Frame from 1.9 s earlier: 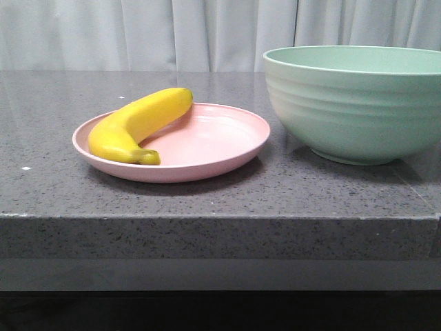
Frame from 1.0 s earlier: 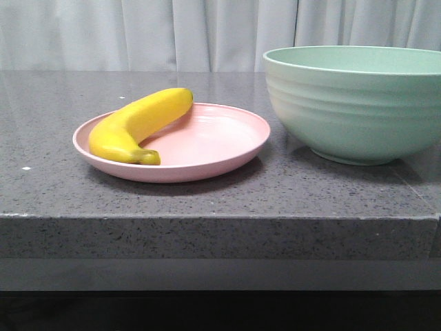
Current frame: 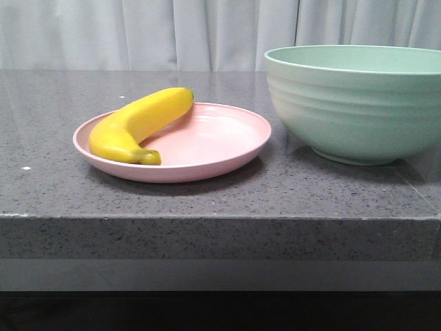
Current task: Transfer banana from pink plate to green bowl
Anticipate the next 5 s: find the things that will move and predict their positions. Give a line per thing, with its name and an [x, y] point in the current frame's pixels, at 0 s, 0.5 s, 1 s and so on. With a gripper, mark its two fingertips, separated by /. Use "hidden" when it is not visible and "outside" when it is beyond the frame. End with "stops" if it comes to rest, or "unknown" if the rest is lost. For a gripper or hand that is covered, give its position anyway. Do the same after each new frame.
yellow banana: [136, 124] [136, 124] [136, 124] [136, 124] [136, 124] [131, 126] [150, 123] [140, 6] hidden hidden hidden
robot's left gripper: outside outside outside outside [81, 110]/[131, 112] [94, 141]/[141, 145] [115, 131]/[139, 132] [131, 22]/[155, 19] outside stops

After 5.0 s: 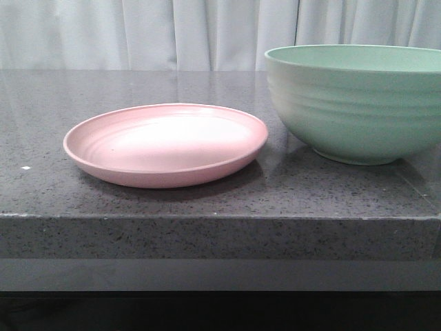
yellow banana: hidden hidden [186, 8] [256, 35] [325, 61] [315, 74] [315, 79] [318, 81] stops
robot's right gripper: outside outside outside outside outside/[341, 0] [313, 6]/[338, 12] outside/[341, 7] [368, 5]/[369, 5] outside outside outside

